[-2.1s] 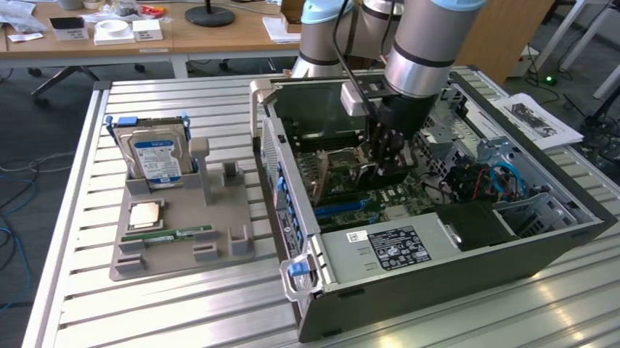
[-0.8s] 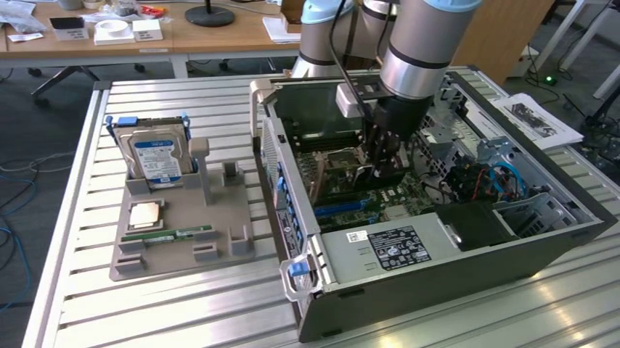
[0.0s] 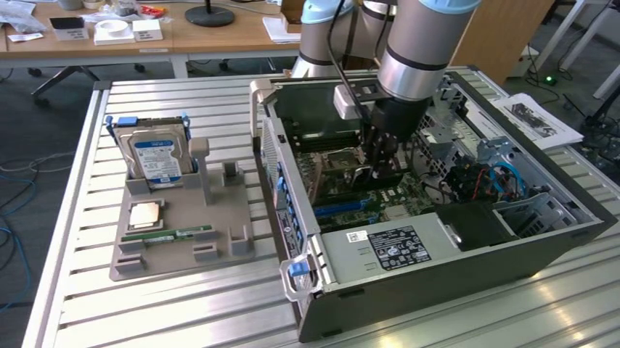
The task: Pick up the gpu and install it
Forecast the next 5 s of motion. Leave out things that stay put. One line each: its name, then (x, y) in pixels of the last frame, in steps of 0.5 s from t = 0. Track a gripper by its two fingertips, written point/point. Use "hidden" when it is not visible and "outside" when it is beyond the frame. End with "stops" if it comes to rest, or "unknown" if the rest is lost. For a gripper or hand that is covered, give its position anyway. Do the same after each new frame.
gripper: (366, 176)/(370, 183) (365, 177)/(369, 185) (364, 178)/(367, 186) (362, 180)/(366, 187) (361, 181)/(364, 189) (360, 182)/(364, 190) stops

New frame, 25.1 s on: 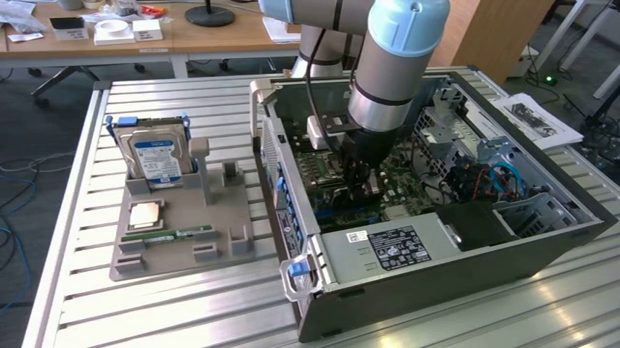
gripper: (344, 196)/(347, 204) (344, 196)/(347, 204) (343, 197)/(346, 205) (343, 197)/(346, 205) (343, 197)/(346, 205) (342, 195)/(346, 206) (342, 192)/(348, 206) (344, 186)/(349, 201) (346, 178)/(352, 193) (348, 170)/(355, 184) (351, 161)/(358, 175)

